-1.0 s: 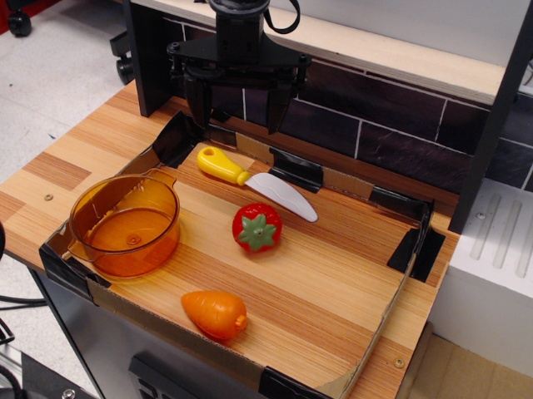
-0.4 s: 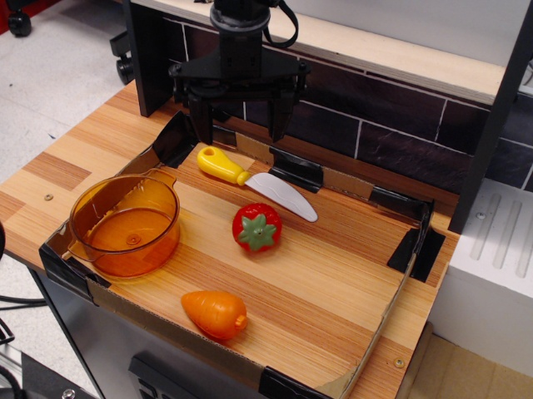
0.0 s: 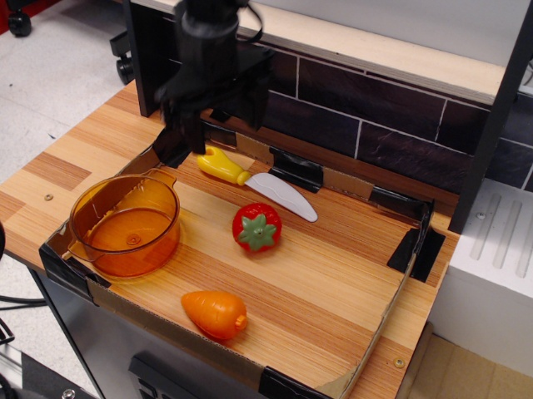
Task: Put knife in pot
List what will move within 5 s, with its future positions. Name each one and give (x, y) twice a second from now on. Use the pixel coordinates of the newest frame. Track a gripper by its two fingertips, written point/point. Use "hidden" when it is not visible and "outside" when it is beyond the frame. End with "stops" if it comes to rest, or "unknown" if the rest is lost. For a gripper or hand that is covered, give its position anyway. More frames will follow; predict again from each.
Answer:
toy knife with yellow handle: (257, 183) (257, 183) (257, 183) (259, 180) (262, 178) (270, 156) (276, 127) (211, 139) (143, 144) (136, 183) (147, 212)
black robot gripper: (198, 154)/(254, 129) (197, 169)/(240, 136) (190, 181)/(229, 150) (192, 188)/(226, 160) (202, 181)/(224, 162) (205, 163)/(229, 142) (202, 138)/(231, 115) (138, 147)/(171, 123) (77, 149)/(112, 126) (72, 180)/(109, 158) (80, 209)/(119, 185)

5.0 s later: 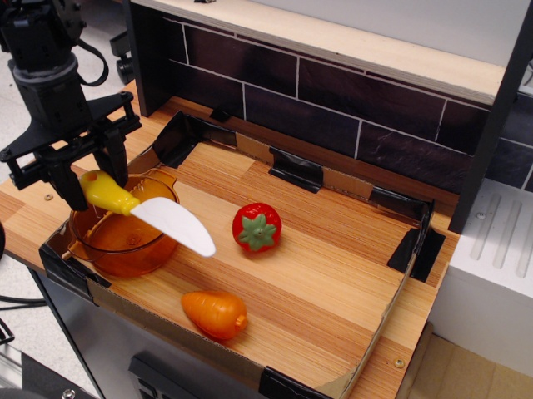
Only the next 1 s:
toy knife with yellow handle: (147, 212) (149, 217) (151, 223)
black robot gripper: (80, 209)/(119, 185) (83, 193)/(131, 163) (87, 177)/(142, 141)

